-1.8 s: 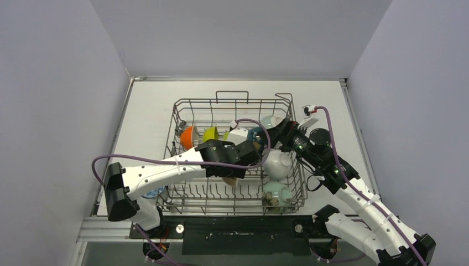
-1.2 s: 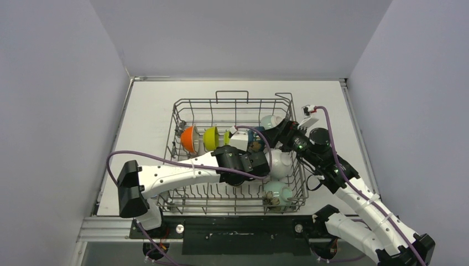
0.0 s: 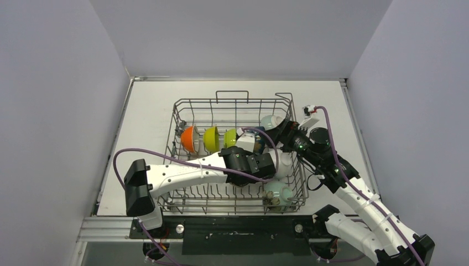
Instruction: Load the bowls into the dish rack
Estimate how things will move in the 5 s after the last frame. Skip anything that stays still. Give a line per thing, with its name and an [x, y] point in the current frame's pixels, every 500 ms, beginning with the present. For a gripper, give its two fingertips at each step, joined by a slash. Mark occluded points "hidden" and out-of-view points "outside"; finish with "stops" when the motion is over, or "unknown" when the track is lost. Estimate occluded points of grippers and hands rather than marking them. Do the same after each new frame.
beige floral bowl: [237, 173] [237, 174] [237, 175] [236, 178] [234, 180] [234, 181] [237, 180] [242, 179] [247, 177] stops
wire dish rack: [233, 155] [233, 155] [233, 155] [233, 155] [233, 155] [233, 156] [237, 155] [242, 154] [248, 153] stops
orange bowl: [190, 139] [190, 139] [190, 139] [190, 139] [190, 139] [190, 140] [193, 140] [196, 140] [201, 139] [204, 139] [204, 139]
lime green bowl: [211, 139] [211, 139] [211, 139] [211, 139] [211, 139] [211, 140] [214, 140] [218, 139] [222, 139] stops
small lime green bowl: [231, 140] [231, 140] [231, 140] [231, 140] [231, 140] [231, 141] [234, 141] [237, 140] [242, 140] [245, 140] [245, 140]
dark blue floral bowl: [256, 140] [256, 140] [256, 140] [256, 140] [256, 140] [255, 141] [258, 140] [261, 139] [266, 138] [270, 137] [270, 137]
pale blue bowl: [272, 126] [272, 126] [272, 126] [272, 126] [272, 126] [272, 127] [274, 126] [278, 126] [282, 125] [286, 123] [286, 123]
white bowl: [277, 164] [277, 164] [277, 164] [277, 164] [277, 164] [278, 164] [281, 163] [285, 162] [289, 161] [293, 159] [293, 159]
mint green floral bowl: [278, 195] [278, 195] [278, 195] [278, 195] [278, 196] [279, 196] [283, 195] [287, 193] [292, 192] [296, 191] [296, 191]
robot's left gripper: [226, 171]/[244, 174] [227, 172]/[247, 176] [229, 174]/[249, 177] [228, 178]/[247, 181] [225, 186]/[245, 187] [224, 179]/[248, 180] [212, 163]/[236, 165] [171, 137]/[194, 131] [138, 152]/[158, 137] [147, 182]/[161, 166] [158, 176]/[162, 171]
robot's right gripper: [260, 133]/[275, 135] [259, 134]/[273, 136] [258, 134]/[273, 136] [257, 135]/[272, 136] [256, 134]/[271, 136] [256, 134]/[270, 135] [254, 134]/[269, 135] [266, 118]/[286, 120] [283, 110]/[305, 115] [283, 112]/[305, 116] [279, 112]/[300, 113]

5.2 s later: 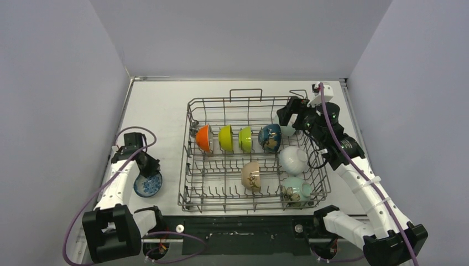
blue and white patterned bowl: [148, 183] [146, 153] [181, 133] [205, 123] [214, 120] [225, 120] [237, 120] [235, 124] [230, 128] stops
robot's left gripper: [157, 171]/[158, 170] [149, 142]/[149, 141] [184, 120]/[184, 119] [217, 114]/[217, 113] [216, 112]/[217, 111] [211, 116]/[220, 102] [201, 118]/[214, 113] [215, 133]/[223, 134] [221, 131]/[228, 135] [224, 128]/[231, 131] [224, 131]/[233, 133]
robot's right gripper: [278, 111]/[299, 112] [270, 112]/[289, 108] [247, 123]/[265, 114] [210, 150]/[229, 135] [210, 131]/[227, 124] [224, 122]/[226, 121] [249, 115]/[251, 115] [238, 119]/[240, 118] [234, 123]/[235, 123] stops

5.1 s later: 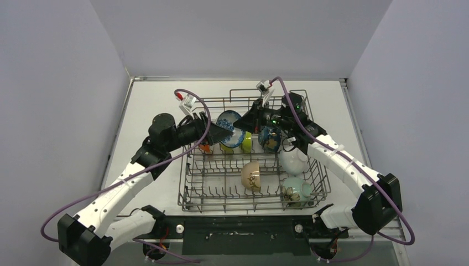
blue and white patterned bowl: [230, 129] [229, 135] [223, 142] [219, 159] [221, 168] [222, 171] [223, 174] stops
robot's left gripper: [225, 131]/[232, 132] [223, 137]/[232, 137] [215, 145]/[227, 144] [210, 162]/[225, 162] [213, 169]/[229, 170] [215, 173]/[231, 173] [217, 175]/[232, 177] [216, 177]/[232, 178] [215, 175]/[235, 176] [213, 171]/[233, 172] [210, 157]/[231, 159]
robot's right gripper: [233, 124]/[234, 123] [230, 126]/[239, 120] [239, 121]/[254, 113] [250, 117]/[268, 110] [250, 118]/[268, 111] stops

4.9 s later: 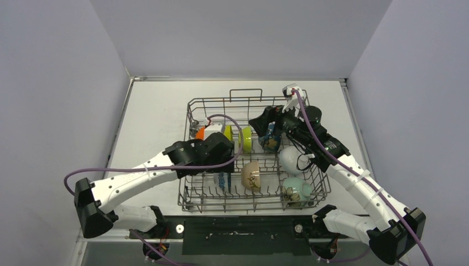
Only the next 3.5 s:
robot's left gripper: [211, 164]/[232, 166] [191, 121]/[212, 119] [152, 106]/[167, 97] [136, 134]/[150, 122] [145, 131]/[165, 124] [151, 143]/[172, 139] [150, 137]/[170, 133] [149, 138]/[170, 133]
robot's right gripper: [250, 121]/[268, 114] [246, 116]/[264, 109] [310, 81]/[325, 87] [328, 130]/[344, 141] [323, 139]/[342, 148] [315, 140]/[334, 147] [311, 135]/[331, 140] [305, 132]/[325, 134]

